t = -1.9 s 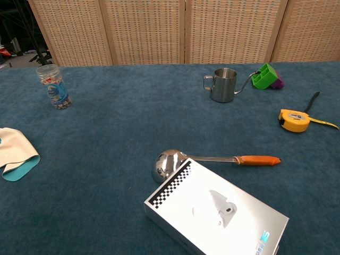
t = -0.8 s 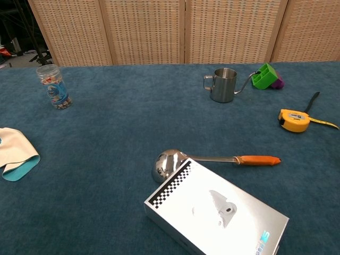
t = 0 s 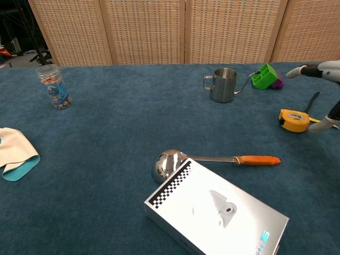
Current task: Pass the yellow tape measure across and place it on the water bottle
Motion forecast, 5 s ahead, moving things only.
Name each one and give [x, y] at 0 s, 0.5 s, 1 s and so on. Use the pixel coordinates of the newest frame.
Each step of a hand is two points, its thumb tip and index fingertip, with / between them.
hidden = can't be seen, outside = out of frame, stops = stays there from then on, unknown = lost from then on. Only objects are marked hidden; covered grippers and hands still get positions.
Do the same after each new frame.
yellow tape measure: [294, 121] [294, 121] [294, 121] [295, 122] [302, 125] [308, 127] [311, 123] [315, 104] [295, 86] [243, 84] [193, 94]
right robot hand: [309, 130]/[287, 76] [289, 131]/[273, 91] [292, 136]/[277, 99] [295, 132]/[287, 111] [293, 133]/[292, 114] [294, 133]/[296, 115] [298, 128]/[300, 110] [302, 108]/[305, 90] [283, 91]/[285, 70] [231, 91]/[232, 68] [181, 101]/[181, 79]

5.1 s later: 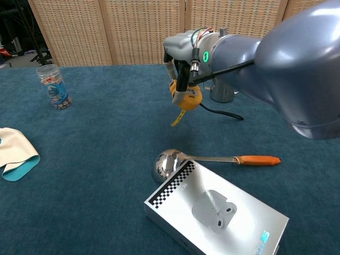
yellow tape measure: [186, 95] [157, 104] [136, 113] [120, 122] [100, 133] stops
right robot hand: [174, 103]/[175, 80] [144, 111]/[144, 89] [124, 119]/[124, 99] [112, 121]/[111, 96] [111, 117]/[106, 84] [144, 98]/[135, 62] [262, 89]/[240, 25] [336, 106]/[310, 44] outside outside outside

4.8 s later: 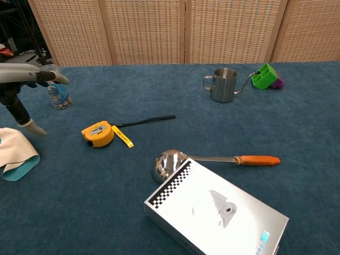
yellow tape measure: [98, 134] [98, 134] [98, 134] [98, 134] [98, 134] [99, 134] [97, 134] [94, 132] [89, 113] [80, 79] [62, 52]
left robot hand: [46, 133]/[68, 82] [87, 150]/[105, 105] [91, 151]/[107, 116] [86, 151]/[101, 116] [90, 154]/[104, 120] [94, 153]/[106, 123] [94, 150]/[104, 122] [93, 145]/[101, 120] [87, 126]/[96, 100] [78, 91]/[88, 66] [58, 64]/[70, 38]

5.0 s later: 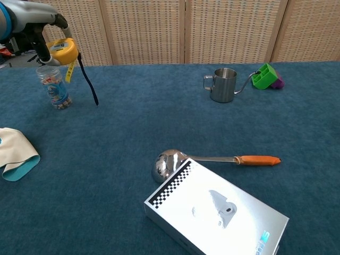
yellow tape measure: [62, 52] [49, 55] [40, 47] [33, 50] [34, 52] [35, 56] [39, 58] [41, 61] [42, 58] [43, 60] [44, 61]
left robot hand: [58, 64]/[70, 38] [47, 65]/[57, 43] [37, 56]/[46, 35] [30, 59]/[40, 40] [31, 62]/[41, 42] [32, 66]/[42, 46] [36, 68]/[44, 47] [39, 71]/[47, 50] [41, 69]/[48, 48] stops

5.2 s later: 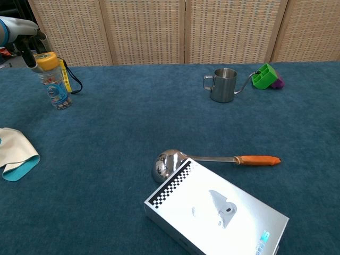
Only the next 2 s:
left robot hand: [42, 72]/[49, 50] [42, 72]/[51, 37] [41, 54]/[47, 11] outside outside

